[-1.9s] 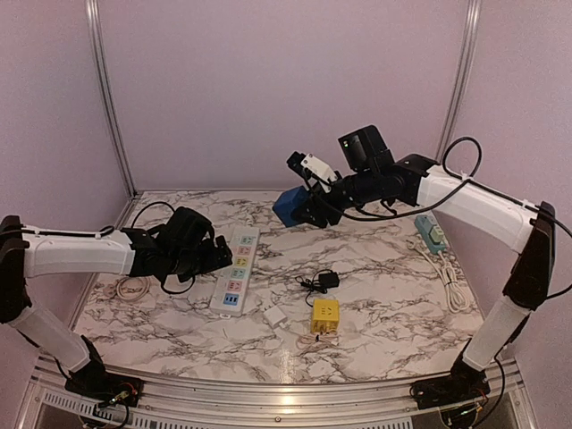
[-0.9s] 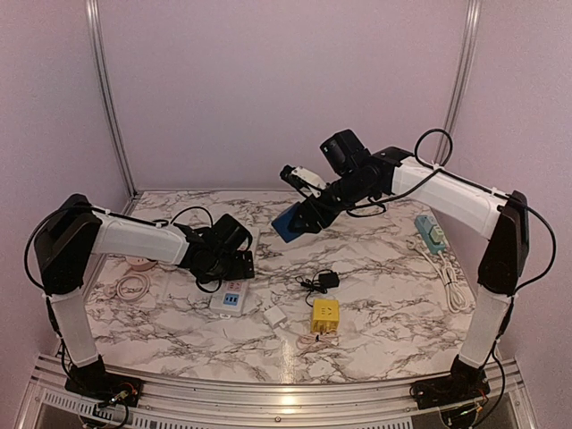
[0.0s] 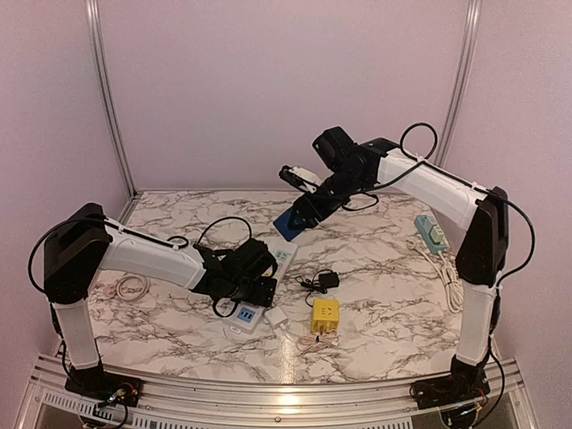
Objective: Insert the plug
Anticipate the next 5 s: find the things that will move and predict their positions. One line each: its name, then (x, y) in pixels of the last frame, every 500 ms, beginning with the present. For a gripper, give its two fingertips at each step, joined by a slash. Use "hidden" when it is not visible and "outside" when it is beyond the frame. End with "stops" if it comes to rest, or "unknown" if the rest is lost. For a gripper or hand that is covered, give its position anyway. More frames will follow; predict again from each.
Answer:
blue cube socket adapter: (290, 223) (287, 234) (282, 245) (274, 258) (275, 261) (275, 263) (275, 263) (276, 263) (278, 262) stops
robot's left gripper: (242, 284)/(270, 292) (230, 280)/(264, 290) (206, 271)/(242, 271) (196, 276)/(231, 272) (193, 279)/(228, 275) (203, 287)/(234, 283) (218, 286)/(240, 283) (243, 285)/(252, 284) (250, 284)/(256, 283) stops
robot's right gripper: (291, 226)/(303, 218) (292, 245)/(304, 237) (278, 249)/(290, 240) (274, 262)/(285, 252) (275, 265)/(286, 255) (275, 269)/(286, 258) stops

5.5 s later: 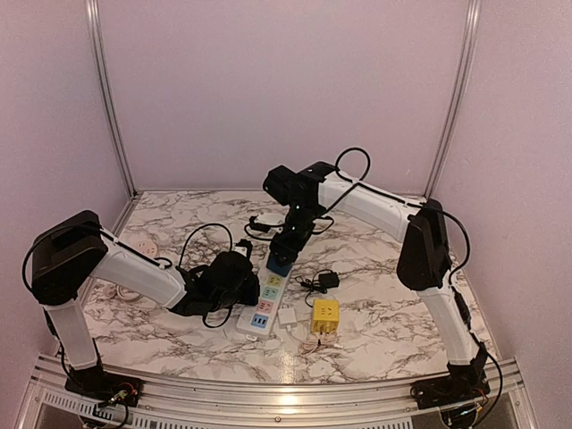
robot's left gripper: (254, 285)/(258, 285) (255, 286)/(260, 287) (258, 285)/(264, 287) (255, 300)/(273, 307) (260, 308)/(281, 317) (254, 295)/(288, 306) (241, 292)/(275, 301) (235, 290)/(271, 297) (230, 288)/(267, 295) (230, 288)/(266, 294) (246, 288)/(282, 295)

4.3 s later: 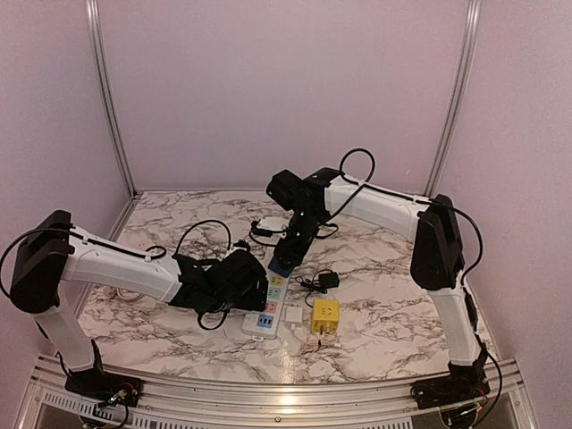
blue cube socket adapter: (283, 262) (283, 262) (283, 262) (290, 269) (299, 280) (299, 288) (300, 290) (299, 291) (298, 292) (295, 277) (289, 260)
robot's left gripper: (227, 286)/(263, 292) (238, 289)/(275, 296) (246, 289)/(282, 296) (241, 292)/(277, 299) (237, 290)/(274, 297) (238, 275)/(274, 284) (231, 264)/(268, 272) (211, 264)/(248, 269) (209, 260)/(246, 267) (205, 232)/(242, 245) (209, 216)/(239, 248)
robot's right gripper: (284, 274)/(292, 259) (284, 272)/(292, 258) (283, 271)/(292, 256) (283, 283)/(294, 265) (287, 284)/(298, 265) (303, 271)/(316, 251) (302, 275)/(316, 255) (296, 297)/(309, 278) (295, 301)/(306, 284) (296, 291)/(306, 277) (292, 266)/(298, 251)

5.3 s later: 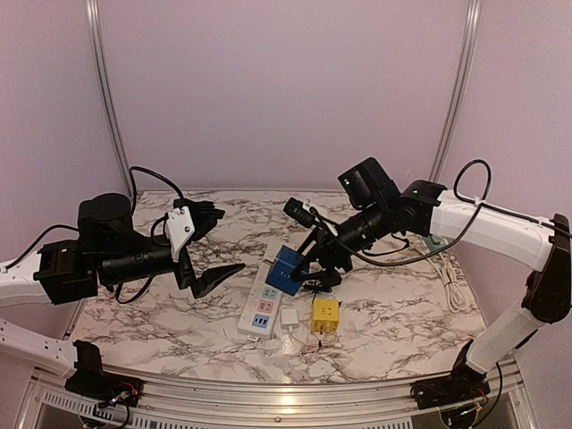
blue cube socket adapter: (287, 271) (290, 285) (284, 314) (284, 320) (285, 320) (282, 311) (272, 287) (262, 263) (260, 263) (258, 263) (261, 246)
robot's left gripper: (224, 215)/(244, 267) (258, 262)/(254, 321) (270, 274)/(261, 330) (277, 292)/(266, 337) (279, 307)/(270, 338) (274, 293)/(276, 328) (251, 263)/(262, 292) (254, 255)/(260, 282) (258, 258)/(263, 285) (255, 255)/(261, 283) (230, 250)/(243, 287)
robot's right gripper: (292, 277)/(294, 263) (300, 290)/(294, 278) (293, 320)/(285, 308) (291, 325)/(282, 313) (292, 327)/(282, 318) (296, 301)/(283, 267) (320, 256)/(321, 212) (302, 282)/(289, 237) (288, 284)/(275, 243) (272, 279)/(263, 251) (265, 272)/(259, 248)

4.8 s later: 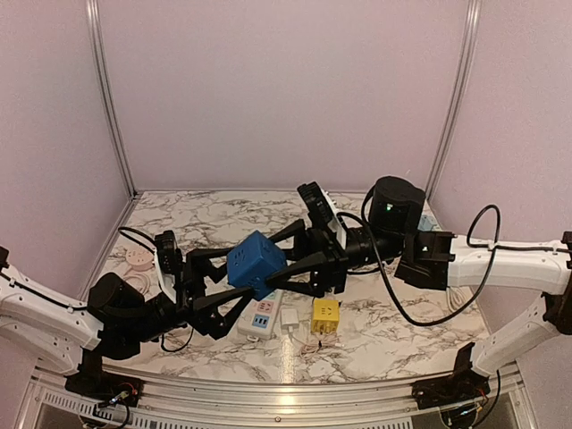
blue cube socket adapter: (256, 265) (270, 204) (279, 241) (279, 254) stops
robot's left gripper: (243, 251)/(253, 289) (186, 240)/(208, 257) (186, 260)/(215, 272) (184, 264)/(212, 273) stops
robot's right gripper: (267, 280)/(258, 255) (270, 211)/(276, 198) (276, 247)/(284, 234) (277, 261)/(283, 248) (273, 264)/(279, 251) (273, 262)/(279, 249) (274, 263)/(280, 249) (276, 263)/(281, 249) stops

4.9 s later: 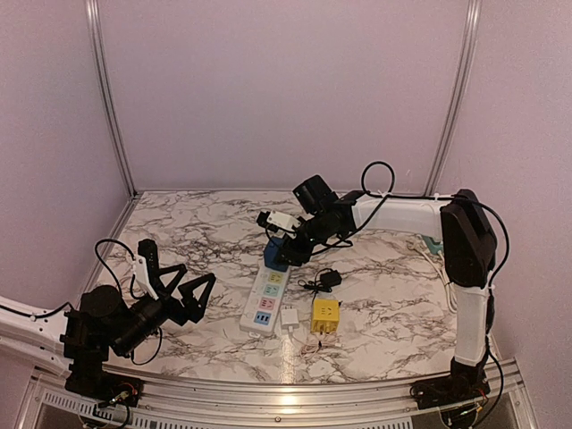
robot's left gripper: (184, 267)/(213, 277) (184, 268)/(212, 278) (183, 268)/(212, 277) (183, 267)/(212, 277) (183, 268)/(211, 277) (182, 267)/(210, 276) (200, 233)/(231, 230) (248, 233)/(264, 227) (256, 242)/(266, 238) (261, 244)/(265, 243) (261, 244)/(263, 244)

